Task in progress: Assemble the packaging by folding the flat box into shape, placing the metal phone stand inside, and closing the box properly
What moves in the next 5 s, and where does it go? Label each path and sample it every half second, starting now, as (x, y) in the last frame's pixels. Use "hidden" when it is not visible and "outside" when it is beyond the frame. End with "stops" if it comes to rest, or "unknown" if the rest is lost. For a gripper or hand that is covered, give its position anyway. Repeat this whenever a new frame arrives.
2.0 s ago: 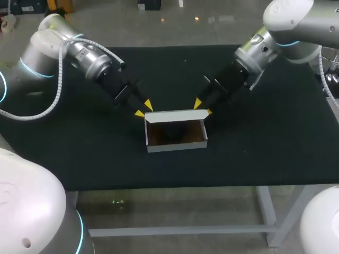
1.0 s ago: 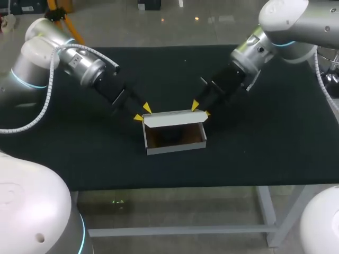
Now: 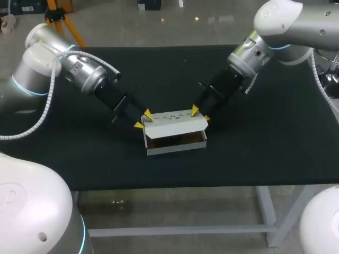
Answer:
robot's left gripper: (146, 122) (145, 124) (144, 124) (140, 122) (138, 112) (147, 95) (150, 98) (157, 100) (155, 106) (159, 106) (159, 121)

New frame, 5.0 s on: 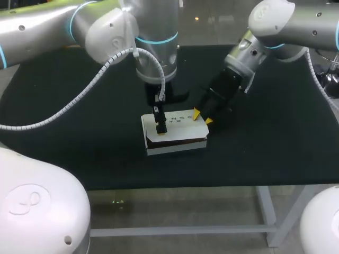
robot's left gripper: (159, 121) (158, 120) (159, 124) (161, 126) (161, 127) (163, 128) (165, 130) (164, 131) (162, 130) (162, 133) (162, 135)

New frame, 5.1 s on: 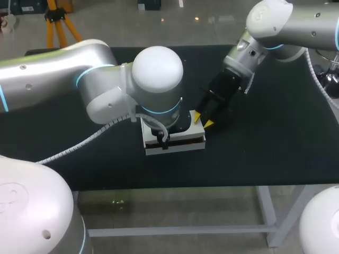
robot's left gripper: (162, 136) (162, 137) (162, 137) (162, 138) (162, 138) (161, 138) (155, 133) (149, 133) (151, 135) (152, 139) (152, 140)
robot's right gripper: (202, 123) (204, 120) (204, 122) (202, 129) (203, 130) (203, 130) (202, 129) (202, 129) (202, 131) (202, 133) (203, 136)

